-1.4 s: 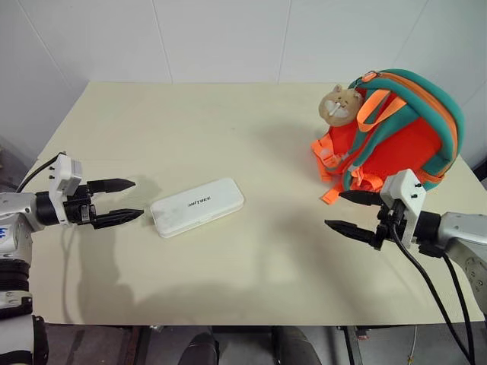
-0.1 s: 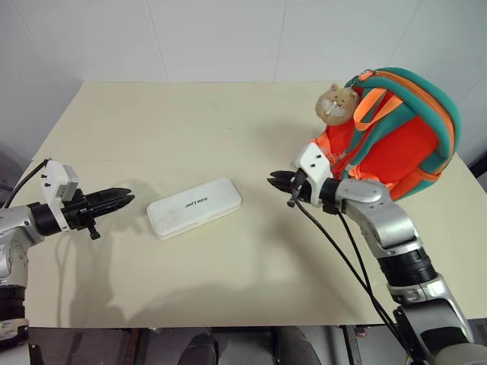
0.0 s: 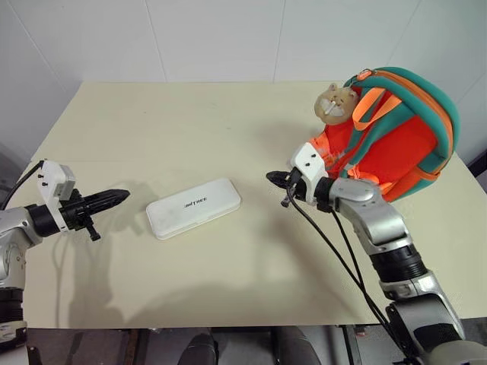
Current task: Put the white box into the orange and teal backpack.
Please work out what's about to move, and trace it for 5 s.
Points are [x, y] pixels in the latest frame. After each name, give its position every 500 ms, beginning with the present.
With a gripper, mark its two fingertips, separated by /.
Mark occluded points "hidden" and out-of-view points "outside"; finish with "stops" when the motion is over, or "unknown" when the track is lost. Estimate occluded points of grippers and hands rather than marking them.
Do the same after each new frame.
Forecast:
white box: [193, 208] [195, 209] [197, 209] [201, 214] [215, 224] [231, 232] [246, 236] [255, 237] stops
orange and teal backpack: [389, 135] [386, 134] [384, 133] [382, 132] [388, 135] [394, 138] [400, 140] [406, 143] [407, 143] [403, 141] [400, 139]
plush hamster keychain: [336, 105] [333, 104] [330, 103] [329, 103] [335, 105] [341, 106] [347, 108] [353, 110] [354, 110] [350, 109] [347, 108]
left gripper: [130, 194]/[129, 192] [140, 207]/[139, 205] [151, 220]/[149, 218] [157, 229]/[155, 227] [168, 234]/[167, 231] [182, 237]/[181, 234] [198, 243]/[196, 241] [206, 243]/[205, 241] [208, 242]/[207, 240] [206, 241]/[205, 239] [195, 233]/[194, 231]
right gripper: [266, 176]/[267, 174] [257, 184]/[258, 181] [248, 191]/[250, 189] [246, 203]/[247, 201] [262, 220]/[263, 217] [279, 233]/[279, 231] [293, 233]/[294, 231] [302, 236]/[303, 234] [305, 240]/[306, 237] [304, 242]/[305, 239] [314, 234]/[315, 230]

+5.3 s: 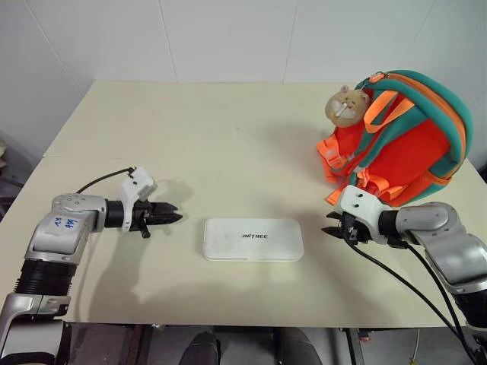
white box: [253, 240] [253, 240] [253, 240] [251, 239] [249, 238] [249, 236] [250, 233] [249, 223] [240, 202] [241, 186] [241, 190]
left gripper: [183, 217]/[178, 208] [184, 215]/[173, 202] [189, 226]/[176, 212] [204, 242]/[193, 233] [220, 241]/[209, 233] [225, 235]/[216, 233] [224, 226]/[218, 229] [220, 215]/[215, 219] [211, 196]/[208, 202] [210, 182]/[207, 189] [211, 186]/[208, 193]
right gripper: [320, 230]/[326, 216] [313, 233]/[323, 212] [304, 235]/[316, 209] [297, 235]/[307, 208] [297, 236]/[305, 208] [297, 236]/[306, 208] [298, 236]/[306, 208] [300, 226]/[312, 200] [311, 200]/[333, 180] [358, 168]/[389, 157] [345, 146]/[376, 144]

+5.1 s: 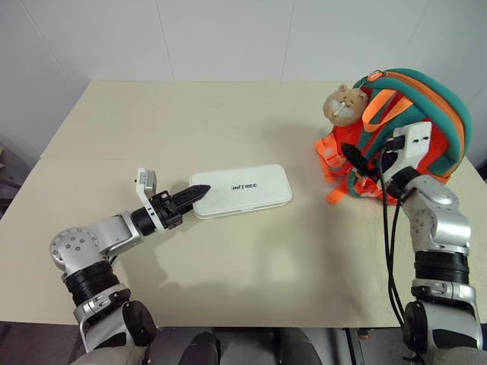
white box: [240, 191] [240, 190] [223, 181] [211, 175] [202, 174] [188, 169] [175, 151] [157, 119] [175, 143] [192, 167] [242, 172]
orange and teal backpack: [399, 137] [398, 135] [386, 135] [372, 139] [351, 153] [325, 178] [314, 197] [315, 191] [316, 189] [317, 188] [310, 184]
plush hamster keychain: [345, 106] [345, 102] [328, 111] [309, 124] [284, 143] [261, 178] [256, 211] [261, 204] [261, 206] [261, 208] [254, 203]
left gripper: [211, 186]/[208, 193] [210, 186]/[207, 192] [195, 177]/[193, 183] [185, 171]/[182, 178] [175, 169]/[173, 175] [160, 162]/[159, 168] [143, 146]/[142, 153] [114, 120]/[114, 129] [131, 145]/[130, 141] [147, 170]/[145, 154] [205, 174]/[203, 156]
right gripper: [342, 143]/[373, 142] [348, 140]/[356, 141] [324, 149]/[332, 150] [303, 164]/[310, 163] [287, 184]/[292, 179] [281, 224]/[283, 214] [290, 262]/[290, 251] [294, 252]/[294, 243] [293, 248]/[293, 239] [292, 243]/[291, 235] [287, 240]/[287, 232]

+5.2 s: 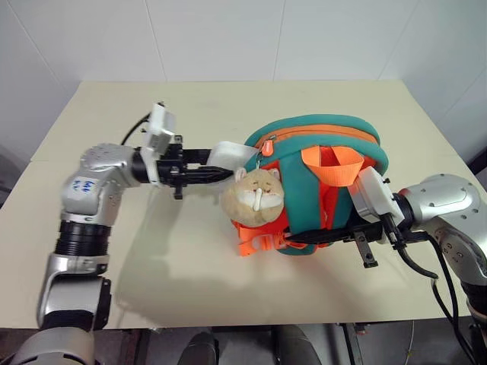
white box: [268, 170] [301, 166] hidden hidden hidden hidden hidden hidden hidden hidden hidden
orange and teal backpack: [310, 183] [314, 179] [315, 179] [311, 179] [312, 181] [312, 182] [312, 181] [311, 180] [310, 179] [304, 168] [297, 168]
plush hamster keychain: [253, 198] [253, 186] [250, 180] [236, 176] [247, 182] [252, 185] [250, 184] [248, 184] [228, 160] [212, 137] [194, 146]
left gripper: [234, 173]/[231, 156] [269, 171]/[266, 154] [275, 167]/[272, 147] [258, 167]/[261, 139] [240, 175]/[239, 135] [233, 190]/[229, 144] [240, 195]/[235, 158] [243, 197]/[239, 174] [221, 167]/[218, 153] [205, 144]/[203, 131] [187, 153]/[186, 141]
right gripper: [285, 239]/[285, 230] [280, 235]/[282, 227] [276, 233]/[277, 225] [274, 233]/[275, 225] [274, 233]/[275, 225] [274, 233]/[275, 225] [273, 231]/[274, 223] [272, 229]/[272, 221] [272, 228]/[272, 221] [274, 205]/[275, 196] [278, 202]/[280, 194]

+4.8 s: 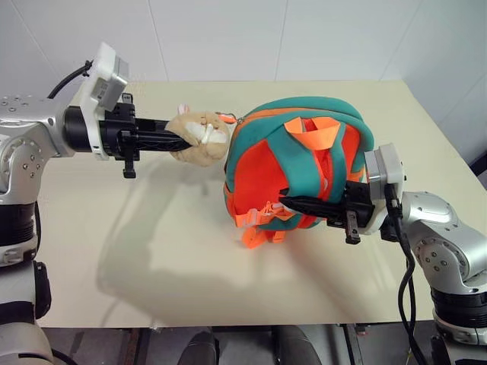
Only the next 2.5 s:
orange and teal backpack: [298, 166] [294, 170] [293, 170] [293, 170] [299, 179] [301, 179]
plush hamster keychain: [198, 138] [188, 160] [187, 189] [203, 205] [205, 197] [211, 202]
left gripper: [192, 145]/[190, 132] [181, 165]/[180, 153] [181, 192]/[182, 180] [195, 208]/[198, 196] [202, 205]/[201, 179] [173, 205]/[169, 172]
right gripper: [279, 199]/[280, 192] [277, 206]/[279, 198] [276, 207]/[279, 198] [273, 208]/[275, 201] [282, 230]/[293, 202] [326, 237]/[335, 199]

